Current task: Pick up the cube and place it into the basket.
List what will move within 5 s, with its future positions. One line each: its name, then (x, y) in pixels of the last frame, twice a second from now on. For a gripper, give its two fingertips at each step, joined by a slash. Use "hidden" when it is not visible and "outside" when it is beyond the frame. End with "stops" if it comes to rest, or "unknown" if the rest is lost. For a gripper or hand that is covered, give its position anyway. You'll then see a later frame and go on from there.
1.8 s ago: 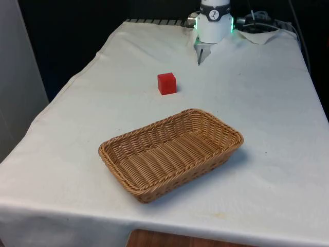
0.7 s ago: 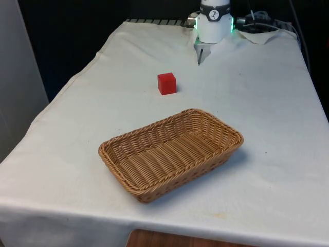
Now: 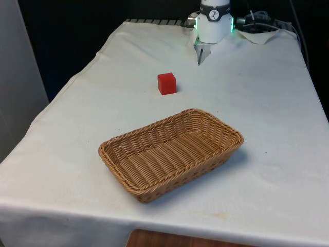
black two-finger gripper: outside outside outside outside outside (186, 5)/(223, 4) (184, 9)/(218, 7) (183, 16)/(216, 14) (180, 23)/(212, 20) (174, 29)/(204, 24) (166, 34)/(196, 29)

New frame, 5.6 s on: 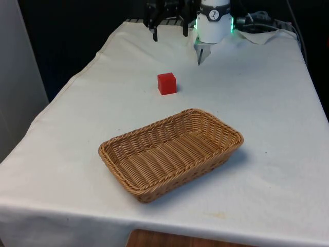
black two-finger gripper: (156, 41)/(186, 35) (154, 46)/(184, 41) (154, 48)/(184, 44) (158, 52)/(188, 47) (163, 59)/(192, 54) (162, 64)/(191, 60) (160, 66)/(189, 62) (155, 72)/(184, 69) (152, 78)/(181, 76) (150, 83)/(179, 81) (149, 86)/(177, 85)

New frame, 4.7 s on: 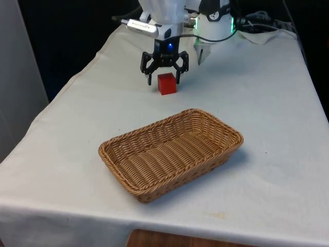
red cube: (167, 84) (167, 84) (167, 84) (166, 84) (163, 83) (164, 77) (165, 68) (167, 60) (168, 51) (168, 43) (169, 36)
black two-finger gripper: (150, 85)/(178, 83) (149, 86)/(177, 85) (149, 86)/(177, 85) (150, 87)/(175, 86) (154, 89)/(171, 87) (153, 83)/(171, 81) (155, 74)/(173, 72) (156, 66)/(175, 64) (157, 59)/(176, 56) (158, 51)/(177, 48) (158, 44)/(177, 41)

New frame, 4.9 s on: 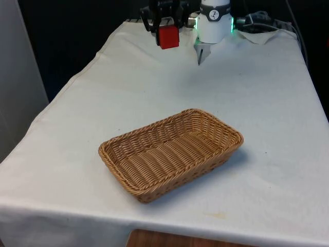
red cube: (169, 37) (169, 33) (170, 33) (168, 36) (168, 40) (168, 46) (170, 55) (170, 65) (170, 72) (170, 81) (170, 95)
black two-finger gripper: (158, 45)/(177, 42) (158, 41)/(177, 39) (159, 42)/(178, 39) (157, 44)/(177, 42) (156, 49)/(176, 46) (156, 55)/(177, 52) (157, 64)/(179, 61) (157, 75)/(180, 71) (157, 82)/(180, 78) (156, 91)/(180, 86) (156, 105)/(180, 101)

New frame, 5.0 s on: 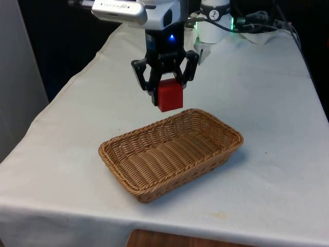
red cube: (170, 95) (170, 104) (170, 111) (170, 118) (170, 126) (169, 136) (169, 143) (169, 144) stops
black two-finger gripper: (156, 105)/(180, 101) (157, 115)/(181, 110) (156, 121)/(181, 116) (157, 128)/(180, 123) (157, 136)/(180, 130) (157, 145)/(180, 140) (157, 152)/(180, 146) (157, 152)/(180, 147) (157, 153)/(180, 148) (155, 153)/(181, 147) (149, 150)/(186, 140)

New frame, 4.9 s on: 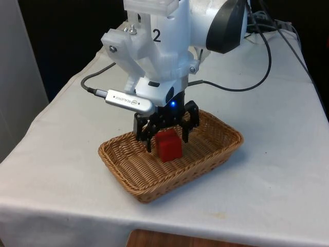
black two-finger gripper: (149, 151)/(186, 142) (149, 146)/(186, 134) (147, 127)/(187, 117) (147, 114)/(187, 105) (147, 102)/(188, 94) (146, 98)/(189, 91) (145, 96)/(189, 92) (145, 95)/(189, 94) (145, 95)/(188, 94) (147, 91)/(189, 90) (148, 89)/(190, 88)

